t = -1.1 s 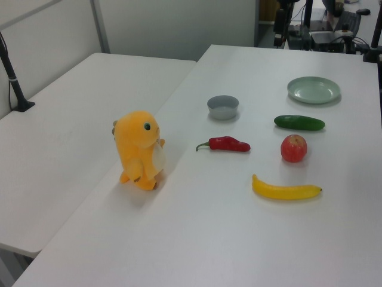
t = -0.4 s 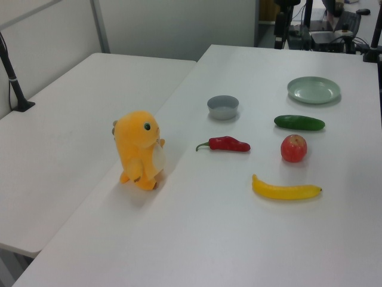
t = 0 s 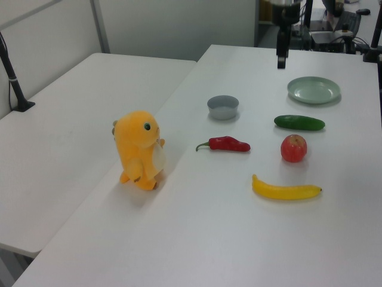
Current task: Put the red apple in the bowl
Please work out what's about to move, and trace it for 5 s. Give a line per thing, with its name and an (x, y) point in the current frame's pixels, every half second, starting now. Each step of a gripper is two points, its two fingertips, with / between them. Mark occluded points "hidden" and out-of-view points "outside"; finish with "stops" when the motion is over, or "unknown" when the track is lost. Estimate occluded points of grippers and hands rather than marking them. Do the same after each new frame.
red apple: (294, 148) (294, 148) (294, 148) (294, 148) (294, 148) (294, 148) (291, 145) (276, 127) (244, 92) (227, 85) (218, 89)
gripper: (284, 55)/(280, 65) (291, 88)/(292, 100) (304, 114)/(308, 128) (301, 133)/(303, 149) (296, 135)/(297, 151) (297, 140)/(299, 156) (296, 142)/(298, 155) (284, 124)/(284, 137) (251, 88)/(247, 98) (234, 81)/(228, 90) (224, 86)/(217, 94)

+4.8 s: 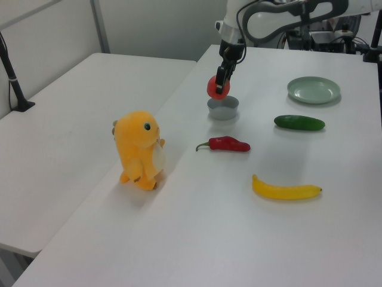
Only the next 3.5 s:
red apple: (218, 87) (217, 91) (219, 95) (220, 100) (221, 103) (225, 103) stops
gripper: (226, 85)/(220, 93) (222, 89)/(215, 97) (227, 92)/(220, 99) (229, 96)/(222, 104) (230, 93)/(221, 103) (245, 57)/(236, 67) (282, 33)/(273, 44) (296, 32)/(288, 41)

